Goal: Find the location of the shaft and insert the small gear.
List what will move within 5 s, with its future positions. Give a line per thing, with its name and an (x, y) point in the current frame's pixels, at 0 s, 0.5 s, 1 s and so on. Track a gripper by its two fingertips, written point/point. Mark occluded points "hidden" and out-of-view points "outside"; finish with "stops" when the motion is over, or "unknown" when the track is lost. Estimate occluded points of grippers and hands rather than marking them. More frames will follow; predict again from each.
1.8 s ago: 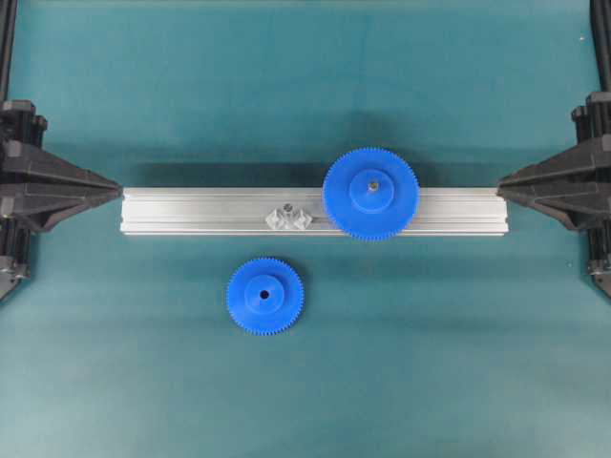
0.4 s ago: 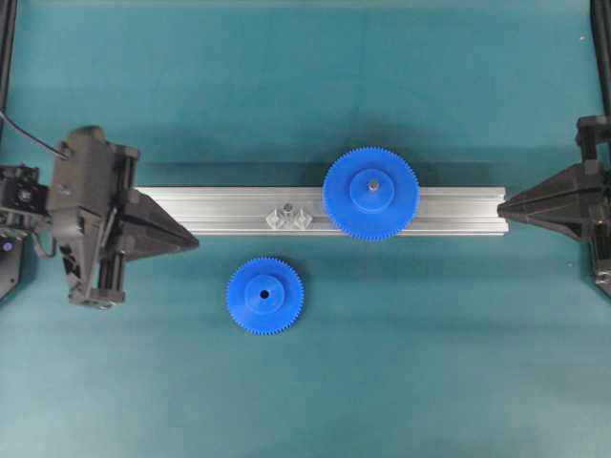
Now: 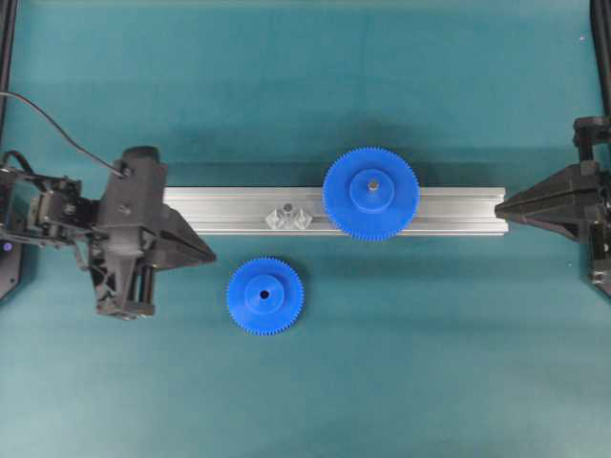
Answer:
robot's left gripper: (212, 264)/(211, 269) (236, 277)/(236, 281) (257, 291)/(257, 295) (269, 303)/(269, 306) (273, 305)/(272, 309) (277, 307)/(276, 310) (280, 279)/(270, 342) (278, 281)/(270, 343) (275, 282)/(267, 344) (278, 284)/(271, 344) (273, 291)/(268, 334)

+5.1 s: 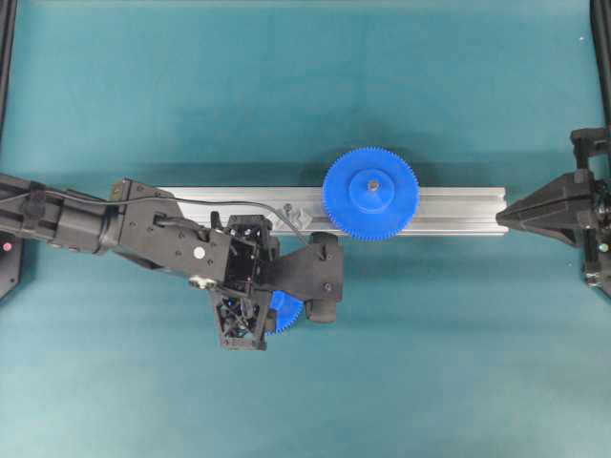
small blue gear: (265, 296) (263, 294) (268, 285) (280, 253) (288, 228) (291, 221) (294, 217) (294, 212) stops
robot's left gripper: (273, 291)/(267, 334) (272, 289)/(264, 332) (282, 270)/(272, 316) (293, 214)/(287, 263) (297, 199)/(289, 247) (299, 196)/(292, 243) (306, 194)/(298, 240) (309, 196)/(302, 240) (300, 186)/(295, 230) stops

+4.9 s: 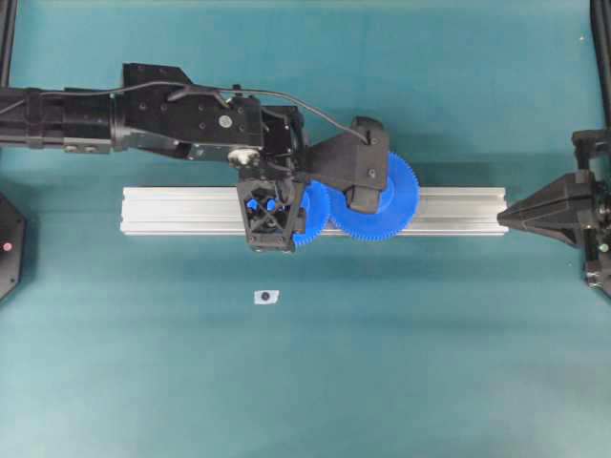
robot's left gripper: (303, 185)/(298, 229) (301, 184)/(296, 228) (302, 181)/(300, 229) (304, 177)/(301, 236) (304, 188)/(299, 248) (303, 186)/(298, 247) (291, 181)/(286, 243) (285, 176)/(279, 240) stops

